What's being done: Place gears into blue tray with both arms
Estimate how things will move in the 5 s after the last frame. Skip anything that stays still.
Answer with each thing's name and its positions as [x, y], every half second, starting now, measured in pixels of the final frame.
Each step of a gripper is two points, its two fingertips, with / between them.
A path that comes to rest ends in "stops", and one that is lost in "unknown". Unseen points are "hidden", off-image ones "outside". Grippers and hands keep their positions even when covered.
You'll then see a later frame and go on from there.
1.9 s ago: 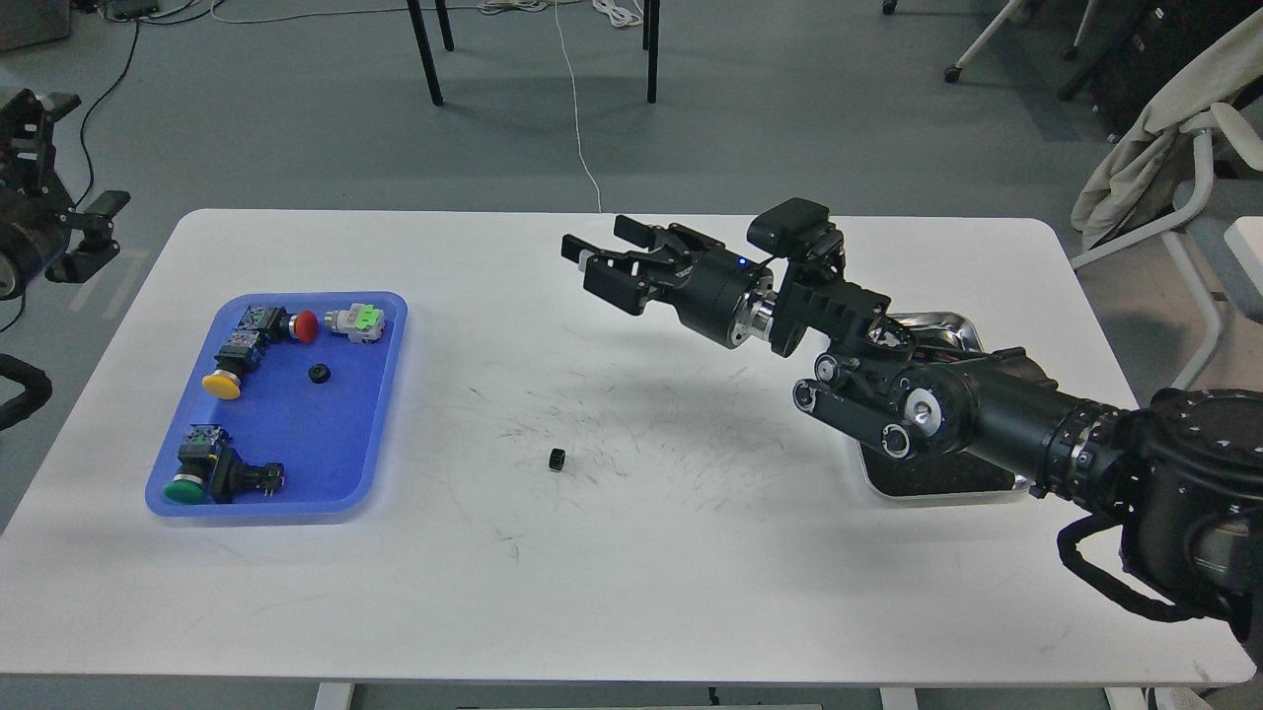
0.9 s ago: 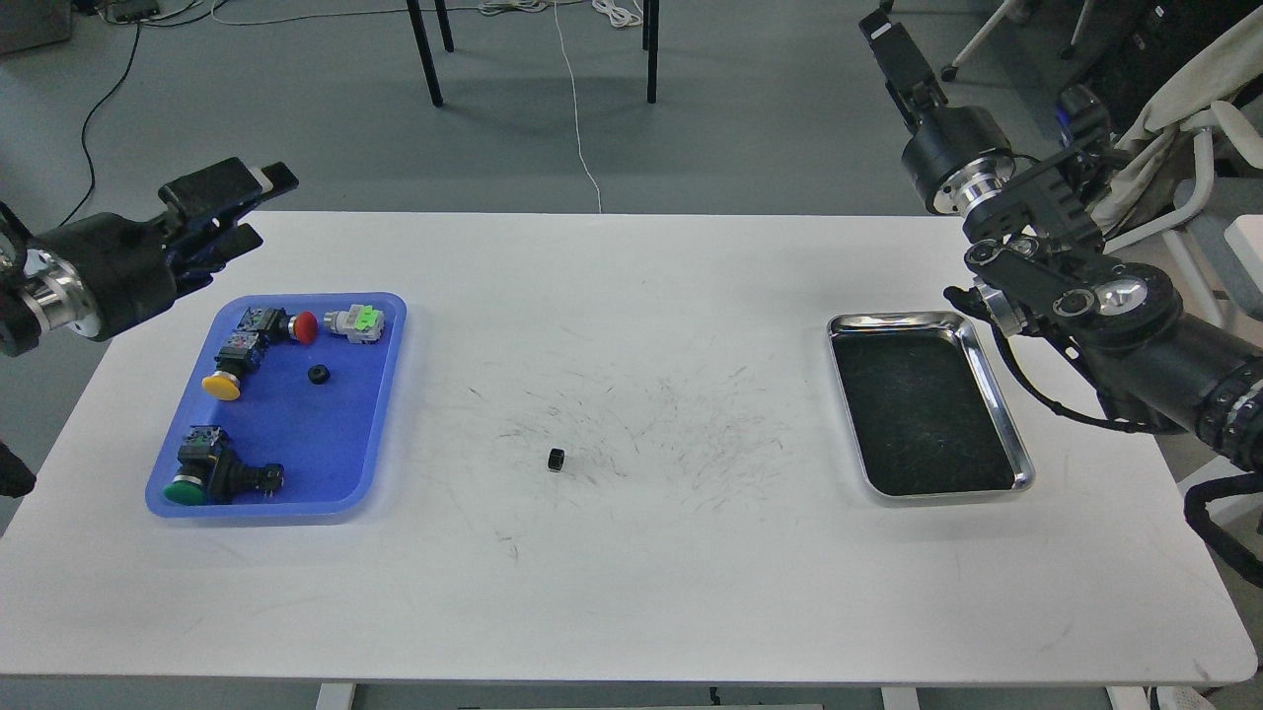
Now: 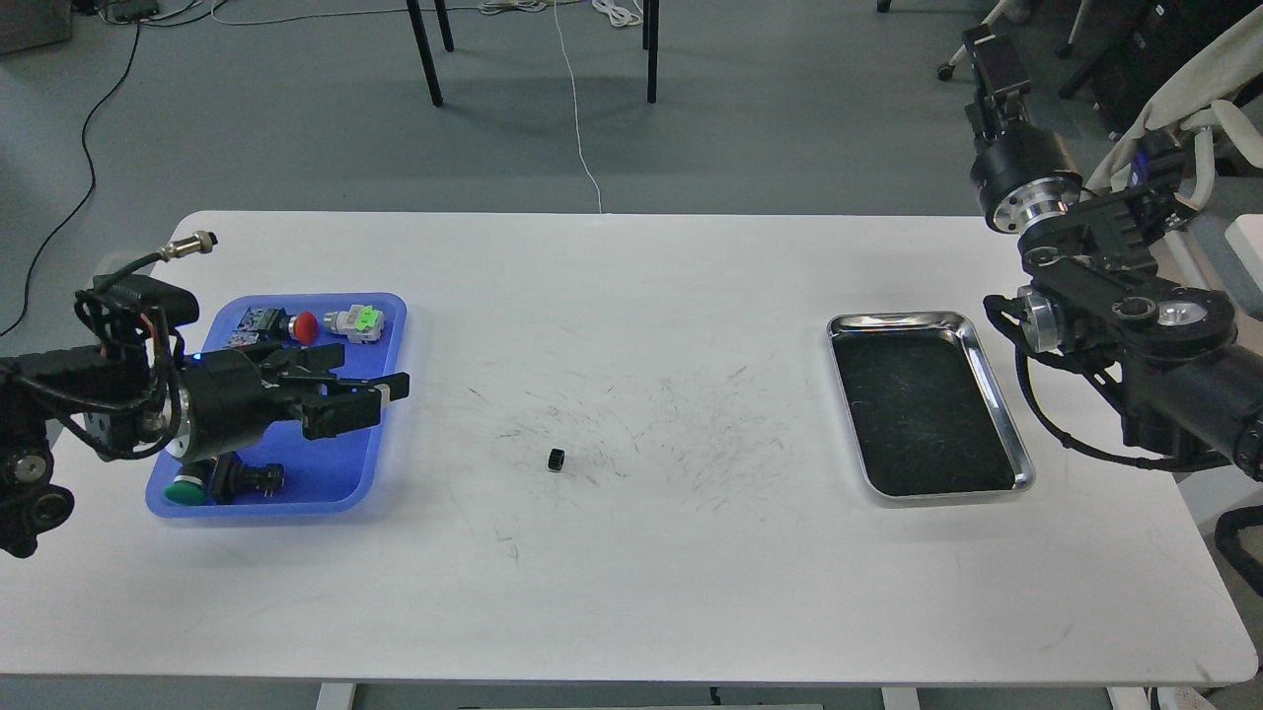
robot's left gripper: [411, 384]/[352, 358] [482, 406]/[431, 373] [568, 453]/[529, 406] [565, 471]/[540, 404] [576, 468]/[563, 409] [570, 462]/[545, 398] [563, 472]/[541, 418] [559, 474]/[535, 423] [568, 485]/[546, 440] [579, 471]/[558, 438] [576, 472]/[559, 447]
robot's right gripper: [980, 37]/[979, 105] [1000, 77]/[989, 148] [1013, 55]/[998, 128] [1017, 38]/[1002, 113] [1024, 39]/[1013, 113] [1021, 39]/[1011, 113] [1019, 43]/[1010, 117] [1019, 49]/[1010, 122] [1022, 55]/[1014, 128] [1025, 58]/[1017, 130] [1022, 69]/[1018, 139]

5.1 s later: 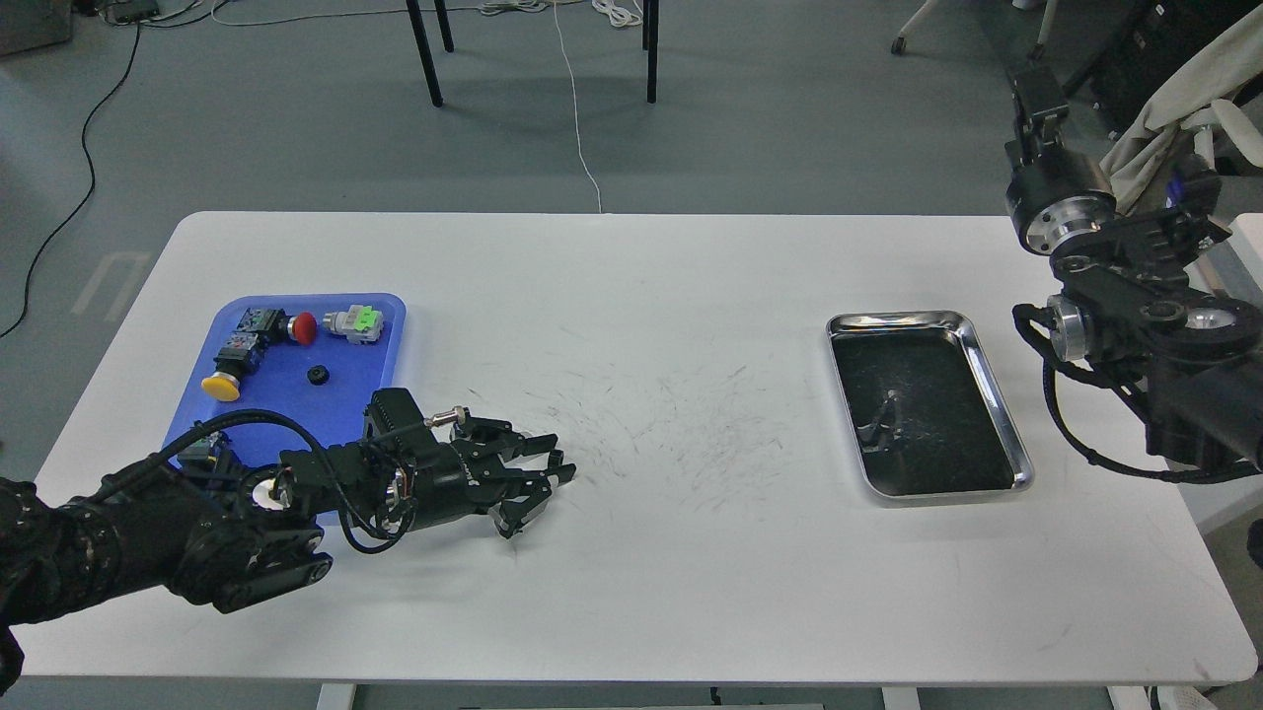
small black gear: [556, 460] [556, 458] [541, 434] [557, 429] [553, 433] [538, 444] [538, 444] [544, 443] [548, 437] [480, 409] [318, 365]
robot's left gripper: [575, 472]/[559, 448] [570, 469]/[556, 450] [549, 439]/[536, 425] [562, 451]/[539, 424] [586, 455]/[549, 414] [572, 441]/[547, 414] [569, 442]/[549, 421] [567, 452]/[552, 435] [568, 445]/[561, 438] [503, 414]/[499, 410] [320, 359]/[315, 356]

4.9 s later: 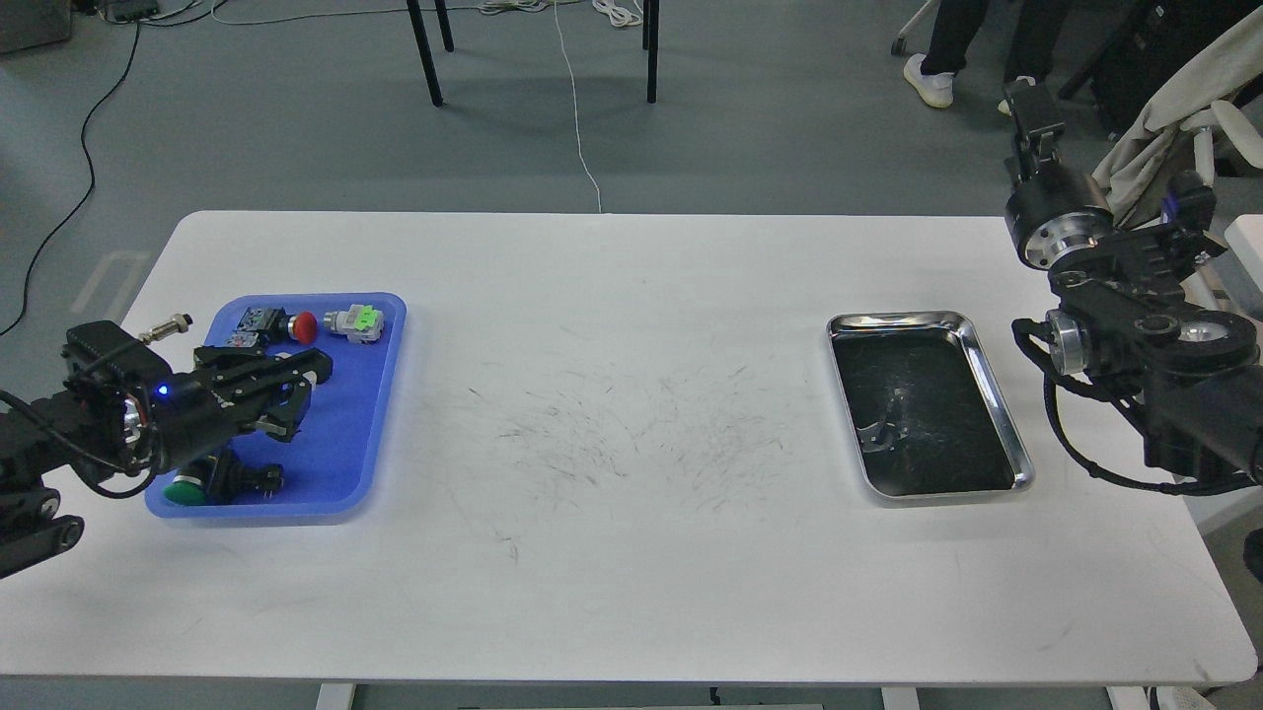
small black gear: [320, 363] [303, 381] [281, 393] [276, 398] [283, 410] [295, 438] stops
robot's left gripper: [332, 363]/[327, 359] [309, 377]/[303, 373] [286, 389]/[279, 382] [287, 404]/[279, 394] [295, 415]/[274, 388] [299, 409]/[267, 371] [260, 239]/[203, 222] [148, 77]/[109, 124] [169, 35]/[201, 116] [220, 105]/[268, 181] [222, 51]/[285, 131]
robot's right gripper: [1016, 88]/[1016, 156] [1015, 87]/[1015, 155] [1015, 88]/[1015, 155] [1016, 87]/[1016, 155] [1016, 88]/[1016, 156] [1016, 88]/[1015, 156] [1017, 85]/[1016, 153] [1014, 82]/[1013, 151] [1007, 74]/[1001, 145] [1044, 53]/[1029, 131] [1034, 47]/[1001, 130]

